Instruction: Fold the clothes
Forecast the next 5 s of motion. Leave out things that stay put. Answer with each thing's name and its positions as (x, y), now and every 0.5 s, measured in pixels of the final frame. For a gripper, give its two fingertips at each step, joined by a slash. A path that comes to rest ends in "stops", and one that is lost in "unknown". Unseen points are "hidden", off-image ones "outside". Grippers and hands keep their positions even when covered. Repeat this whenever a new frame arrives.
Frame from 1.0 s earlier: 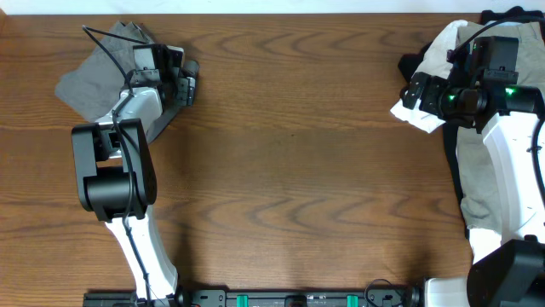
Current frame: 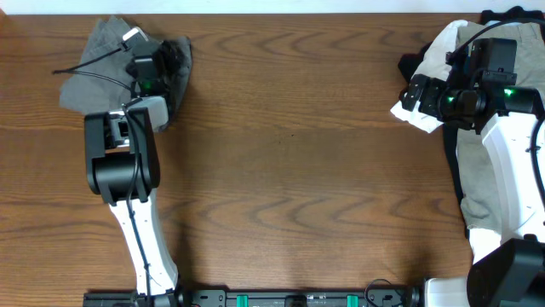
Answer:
robot's left gripper: (139, 57)/(163, 42) (122, 50)/(160, 43) (126, 66)/(170, 60) (128, 68)/(172, 63) (128, 68)/(172, 63) (128, 68)/(172, 63) (128, 68)/(172, 63) (128, 68)/(172, 63) (128, 68)/(172, 63) (116, 78)/(168, 74) (126, 146)/(178, 146)
robot's right gripper: (401, 95)/(438, 109) (400, 94)/(438, 108) (384, 90)/(427, 85) (390, 106)/(442, 85) (394, 114)/(448, 94) (381, 156)/(429, 137) (374, 184)/(417, 168) stops

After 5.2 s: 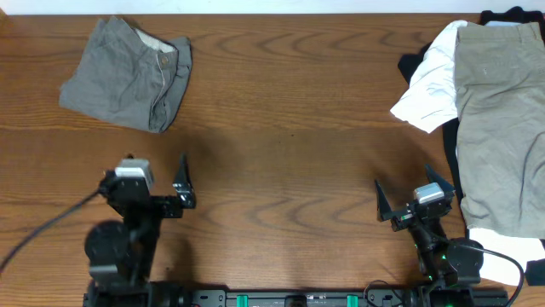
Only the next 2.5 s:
robot's left gripper: (136, 156)/(187, 159) (155, 163)/(202, 171) (162, 171)/(206, 178) stops

